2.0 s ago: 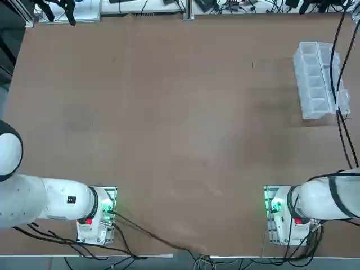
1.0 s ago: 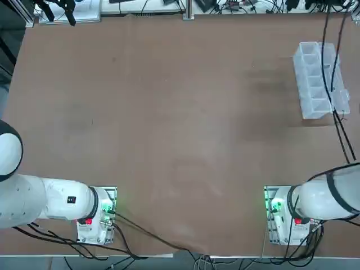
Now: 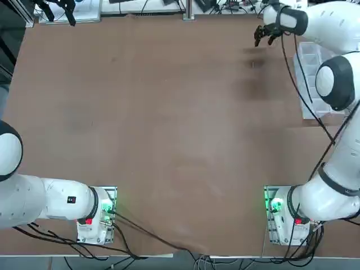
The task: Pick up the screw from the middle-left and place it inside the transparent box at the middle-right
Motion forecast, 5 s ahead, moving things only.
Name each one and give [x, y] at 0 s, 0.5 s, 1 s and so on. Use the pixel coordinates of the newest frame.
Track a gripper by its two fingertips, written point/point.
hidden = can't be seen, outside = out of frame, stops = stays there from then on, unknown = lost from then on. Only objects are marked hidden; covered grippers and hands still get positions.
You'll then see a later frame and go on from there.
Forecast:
right gripper: [256, 46]/[269, 44] [249, 55]/[262, 54] [249, 58]/[260, 57] [249, 61]/[259, 60] [249, 64]/[258, 64] [249, 65]/[257, 65] [250, 65]/[256, 65] [250, 65]/[256, 65] [250, 66]/[255, 65] [251, 66]/[254, 65] [253, 62]/[255, 62]

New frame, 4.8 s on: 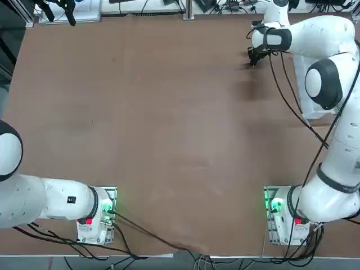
small metal screw: [253, 65] [256, 59] [282, 58] [307, 57] [313, 66] [316, 71] [316, 70] hidden hidden hidden hidden
right gripper: [251, 66]/[254, 65] [255, 59]/[257, 59] [280, 58]/[283, 57] [306, 56]/[308, 56] [312, 65]/[314, 66] [315, 70]/[317, 71] [315, 69]/[316, 70] [314, 69]/[316, 67] [315, 62]/[318, 58] [321, 41]/[333, 36] [318, 26]/[333, 22]

